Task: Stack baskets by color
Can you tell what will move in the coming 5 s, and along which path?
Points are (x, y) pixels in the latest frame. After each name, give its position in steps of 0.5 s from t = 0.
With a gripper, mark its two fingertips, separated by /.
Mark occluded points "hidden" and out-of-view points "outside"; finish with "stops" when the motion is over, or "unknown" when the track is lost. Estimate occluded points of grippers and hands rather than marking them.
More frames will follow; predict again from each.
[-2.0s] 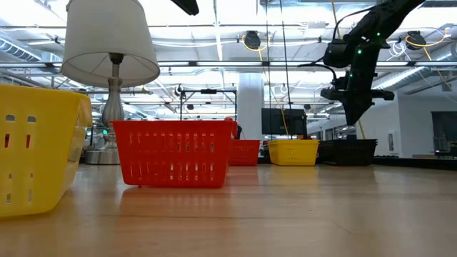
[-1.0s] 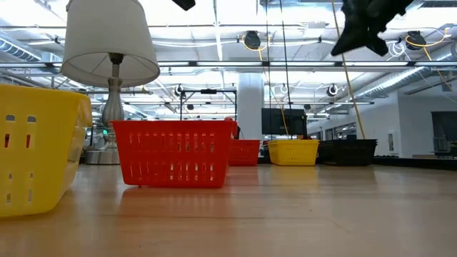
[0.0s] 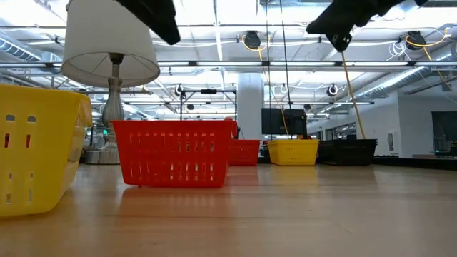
red plastic basket: (174, 152) (174, 152) (174, 152) (178, 146) (194, 114) (217, 86) (233, 79) (234, 84) (232, 84) (231, 90) (232, 82)
robot's left gripper: (176, 39)/(170, 14) (184, 61)/(177, 43) (194, 112)/(192, 116) (175, 140)/(169, 147) (185, 119)/(184, 120) (218, 71)/(218, 71) (239, 71)/(239, 71) (238, 70)/(239, 70) (241, 65)/(241, 66) (250, 56)/(252, 57) (224, 56)/(228, 59)
robot's right gripper: (309, 28)/(309, 28) (301, 21)/(301, 21) (300, 16)/(300, 16) (300, 17)/(300, 17) outside (280, 11)/(278, 14) (267, 48)/(261, 50) (255, 61)/(252, 59) (256, 65)/(256, 65) (259, 70)/(258, 70) (260, 64)/(260, 64)

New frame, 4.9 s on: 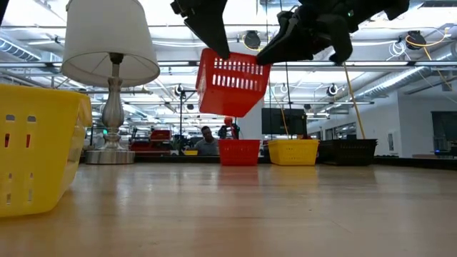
red plastic basket: (231, 83) (234, 80) (237, 77) (240, 74) (243, 72) (244, 72) (246, 71) (252, 59) (255, 51) (251, 59) (241, 77)
robot's left gripper: (224, 56)/(228, 59) (223, 61)/(224, 62) (223, 63)/(223, 63) (230, 60)/(230, 61) (231, 59)/(231, 60) (233, 59)/(233, 59) (234, 58)/(234, 58) (221, 33)/(230, 34) (182, 22)/(189, 20) (174, 58)/(181, 56) (205, 71)/(212, 66)
robot's right gripper: (259, 63)/(259, 63) (259, 61)/(259, 61) (258, 60)/(257, 59) (256, 53)/(254, 52) (257, 55)/(256, 55) (258, 57)/(256, 56) (258, 60)/(258, 60) (268, 59)/(268, 59) (274, 35)/(274, 35) (262, 43)/(262, 43) (249, 52)/(249, 52)

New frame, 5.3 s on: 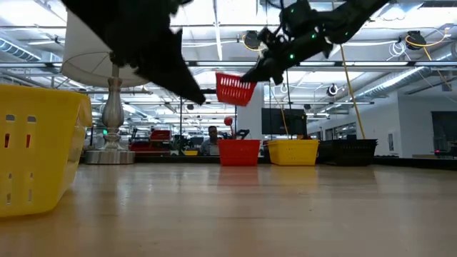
red plastic basket: (236, 89) (233, 119) (236, 126) (241, 132) (240, 131) (239, 129) (239, 129) (238, 129) (238, 130) (239, 130) (239, 137)
robot's left gripper: (199, 99)/(206, 101) (198, 129)/(205, 134) (197, 128)/(204, 133) (201, 125)/(209, 129) (207, 121)/(215, 124) stops
robot's right gripper: (243, 79)/(243, 79) (241, 108)/(241, 108) (244, 117)/(244, 117) (249, 123)/(249, 123) (248, 122)/(248, 121) (246, 120)/(246, 119) (247, 120)/(246, 118) (247, 120)/(246, 118) (245, 116)/(245, 115) (248, 120)/(247, 120) (248, 122)/(248, 120)

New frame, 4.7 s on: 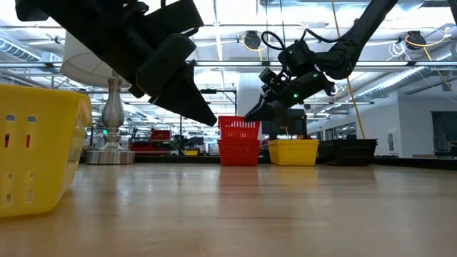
red plastic basket: (239, 130) (239, 141) (239, 150) stops
yellow plastic basket: (18, 148) (18, 148) (18, 148) (18, 148) (18, 148) (18, 148) (18, 148) (18, 148) (47, 149) (109, 140) (193, 105)
robot's left gripper: (208, 120)/(217, 122) (208, 119)/(217, 122) (208, 119)/(217, 122) (201, 107)/(207, 106) (152, 36)/(142, 16) (44, 6)/outside outside outside outside (58, 125)/(56, 125) (174, 77)/(173, 78)
robot's right gripper: (247, 119)/(247, 118) (248, 128)/(247, 126) (246, 129)/(245, 125) (249, 101)/(248, 100) (281, 53)/(276, 58) (318, 47)/(303, 57) (316, 45)/(301, 54) (314, 42)/(300, 51) (314, 41)/(299, 51) (308, 25)/(294, 33) outside

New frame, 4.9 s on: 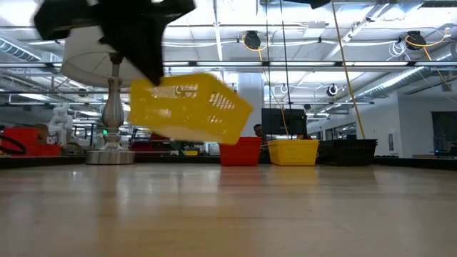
yellow plastic basket: (189, 108) (207, 94) (210, 91) (219, 84) (231, 76) (244, 81) (255, 90) (265, 96) (277, 90) (288, 80) (293, 79)
robot's left gripper: (160, 86)/(158, 87) (185, 75)/(185, 75) (187, 72)/(187, 72) (194, 67)/(193, 67) (205, 59)/(204, 59) (220, 46)/(216, 50) (229, 24)/(226, 31) (187, 9)/(187, 6) (178, 19)/(179, 16) stops
robot's right gripper: outside (289, 32)/(277, 36) (266, 67)/(256, 61) (265, 65)/(255, 62) (267, 65)/(260, 63) (265, 66)/(264, 66) (278, 78)/(277, 78) (271, 88)/(271, 88) (278, 87)/(277, 87) (289, 66)/(289, 66) (291, 71)/(291, 71)

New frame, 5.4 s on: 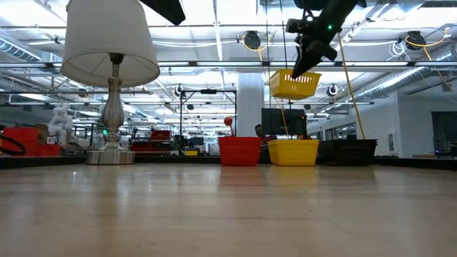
yellow plastic basket: (294, 84) (293, 100) (293, 119) (293, 136) (293, 141) (293, 146) stops
robot's left gripper: (181, 25)/(185, 21) (180, 25)/(184, 21) (182, 24)/(187, 19) (182, 24)/(186, 19) (182, 24)/(187, 19) (182, 23)/(187, 19) (184, 23)/(188, 18) (208, 16)/(211, 12) outside (158, 11)/(158, 11) (152, 41)/(151, 40)
robot's right gripper: (294, 76)/(294, 76) (293, 92)/(293, 91) (292, 114)/(292, 113) (292, 128)/(292, 128) (293, 128)/(292, 127) (292, 126)/(291, 122) (285, 83)/(284, 83) (303, 17)/(302, 19) (324, 20)/(324, 20) (328, 27)/(328, 27) (331, 60)/(331, 60)

